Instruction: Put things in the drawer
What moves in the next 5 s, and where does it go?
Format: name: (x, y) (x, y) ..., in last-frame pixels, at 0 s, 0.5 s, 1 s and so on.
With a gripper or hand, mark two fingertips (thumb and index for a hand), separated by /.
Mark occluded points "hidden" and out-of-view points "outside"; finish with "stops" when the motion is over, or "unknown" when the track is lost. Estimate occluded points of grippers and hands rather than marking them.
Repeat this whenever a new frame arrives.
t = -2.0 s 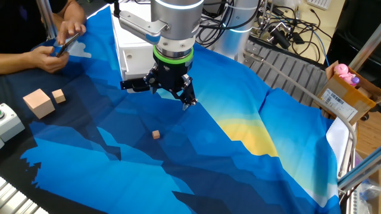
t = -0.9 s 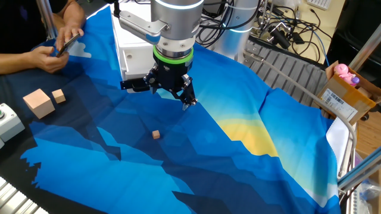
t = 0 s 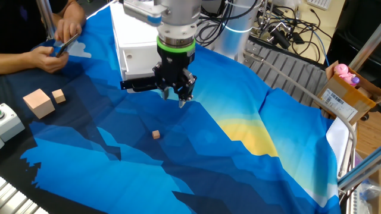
human hand on the right: (57, 38)/(66, 42) (54, 39)/(61, 44) (55, 43)/(63, 46) (55, 40)/(63, 45) (60, 43)/(64, 46) (59, 45)/(68, 43) (59, 45)/(68, 42) (61, 46)/(70, 42) (57, 40)/(67, 42) (54, 37)/(64, 43) (58, 34)/(68, 40)
gripper: (184, 105)/(164, 96) (176, 104)/(173, 103) (171, 107)/(170, 106) (174, 119)/(159, 110) (168, 128)/(153, 117) (168, 134)/(153, 124) (167, 140)/(153, 130) (165, 141)/(150, 131) (167, 141)/(152, 131) (166, 141)/(153, 131) (164, 140)/(155, 133)

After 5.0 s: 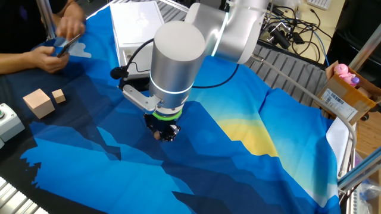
small wooden cube: (157, 136) (158, 136) (166, 134) (172, 122) (170, 111) (168, 102) hidden hidden hidden hidden hidden
white drawer with black bar handle: (148, 63) (148, 63) (148, 63) (148, 63) (149, 64) (150, 65) (150, 65) (151, 65) (151, 67) (154, 71) (156, 74)
white plastic drawer cabinet: (142, 44) (142, 44) (142, 44) (142, 44) (139, 45) (138, 46) (138, 46) (138, 47) (140, 49) (144, 53) (146, 56)
dark smartphone: (69, 46) (70, 46) (70, 45) (71, 43) (72, 44) (72, 44) (74, 45) (75, 46) stops
human hand on the right: (58, 34)/(68, 40) (63, 33)/(73, 39) (67, 27)/(78, 34) (95, 24)/(109, 14) (100, 27)/(109, 16) (104, 30)/(110, 18) (105, 31)/(109, 15) (106, 31)/(109, 12) (104, 25)/(110, 11) (109, 30)/(113, 15) (112, 34)/(115, 18)
gripper: (164, 140)/(155, 134) (162, 138)/(158, 135) (170, 136)/(166, 133) (177, 118)/(172, 115) (173, 101)/(169, 98) (173, 101)/(169, 98) (173, 102)/(169, 98) (172, 102)/(169, 97) (162, 79)/(158, 75) (157, 70)/(153, 67) (161, 71)/(156, 66)

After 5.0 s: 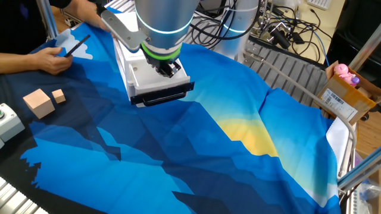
white drawer with black bar handle: (156, 74) (155, 73) (153, 70) (152, 69) (152, 68) (153, 64) (151, 56) (151, 56) (151, 55) (150, 54) (149, 49)
white plastic drawer cabinet: (146, 56) (147, 55) (148, 53) (150, 52) (150, 51) (150, 49) stops
human hand on the right: (112, 34)/(115, 18) (111, 32)/(116, 18) (110, 29)/(117, 17) (110, 25)/(118, 15) (105, 24)/(113, 19) (82, 30)/(90, 37) (80, 33)/(85, 43) (80, 33)/(85, 43) (80, 33)/(85, 43) (84, 32)/(89, 40) (101, 28)/(110, 20)
gripper: (161, 71)/(156, 66) (162, 73)/(160, 72) (165, 79)/(165, 79) (167, 91)/(167, 91) (161, 96)/(161, 96) (163, 92)/(163, 92) (156, 81)/(156, 81) (156, 83)/(156, 83) (157, 82)/(157, 82) (158, 82)/(158, 82) (151, 70)/(151, 70)

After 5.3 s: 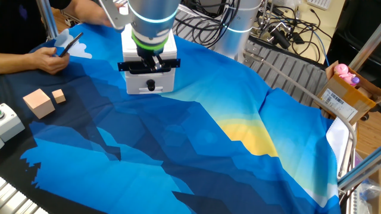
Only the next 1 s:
gripper: (147, 64)/(147, 64) (147, 63)/(147, 63) (150, 72)/(150, 72)

